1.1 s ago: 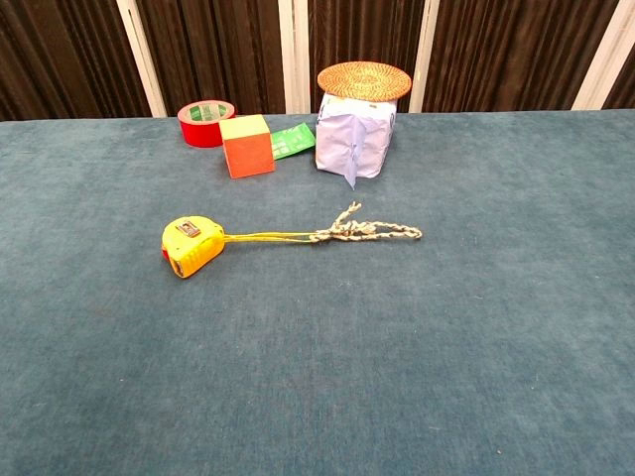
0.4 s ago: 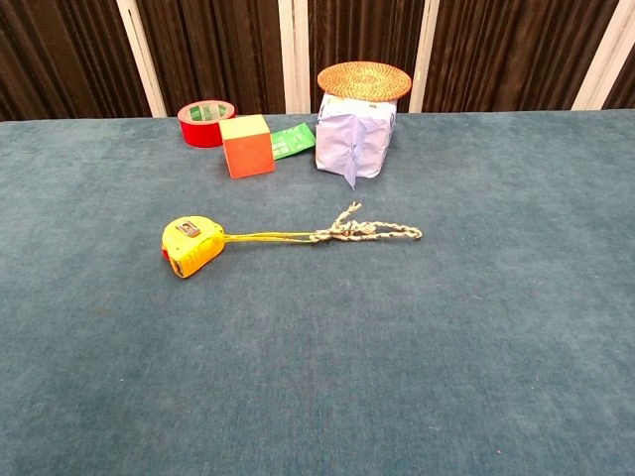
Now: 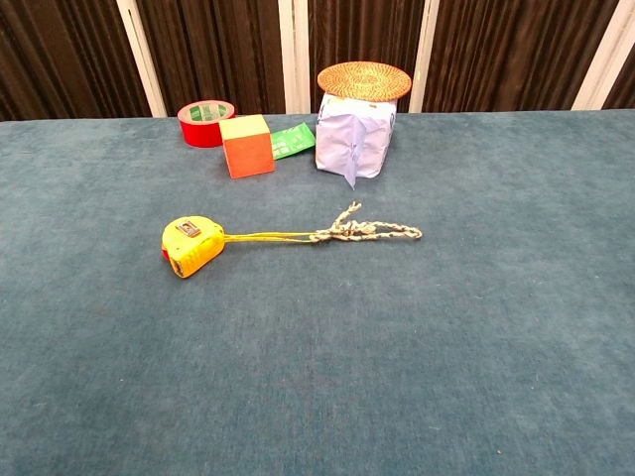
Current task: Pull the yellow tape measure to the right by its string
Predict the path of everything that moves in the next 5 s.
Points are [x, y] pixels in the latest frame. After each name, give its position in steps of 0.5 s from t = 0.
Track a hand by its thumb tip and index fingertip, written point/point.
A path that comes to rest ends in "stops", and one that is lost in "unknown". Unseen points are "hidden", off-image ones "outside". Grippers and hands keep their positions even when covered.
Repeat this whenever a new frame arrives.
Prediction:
yellow tape measure: [192, 245] [192, 245] [192, 245] [192, 245] [192, 245] [192, 245] [192, 245] [192, 245] [192, 245] [194, 245] [215, 244]
knotted beige string: [362, 229] [362, 229] [362, 229] [362, 229] [362, 229] [362, 229] [362, 229] [362, 229] [363, 229] [366, 226] [387, 218]
robot hand: outside [625, 196]/[590, 118] [482, 221]/[468, 182] [444, 234]/[441, 210] [429, 240]/[428, 218] [419, 239]/[419, 219] [412, 241]/[413, 225] [407, 239]/[408, 230] [406, 239]/[407, 233] [414, 234]/[415, 227] [441, 220]/[443, 213]

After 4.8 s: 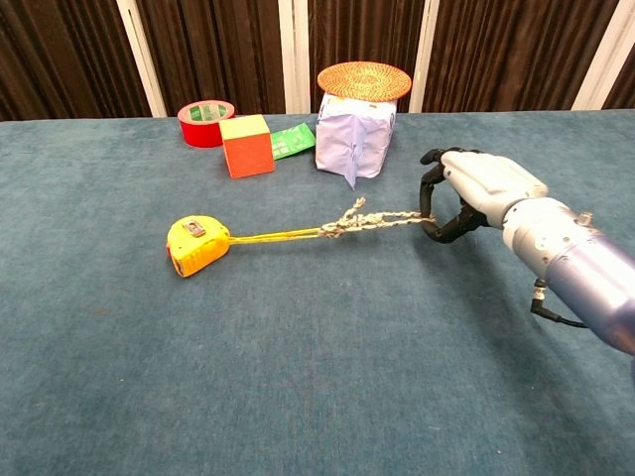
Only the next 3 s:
yellow tape measure: [197, 244] [241, 243] [298, 241] [384, 236] [483, 228] [545, 224] [556, 223]
knotted beige string: [370, 220] [412, 214] [467, 197] [546, 176] [616, 172] hidden hidden
robot hand: [424, 224]/[426, 217] [468, 214]/[470, 208] [521, 190]/[524, 184] [603, 163]/[606, 157] outside outside outside

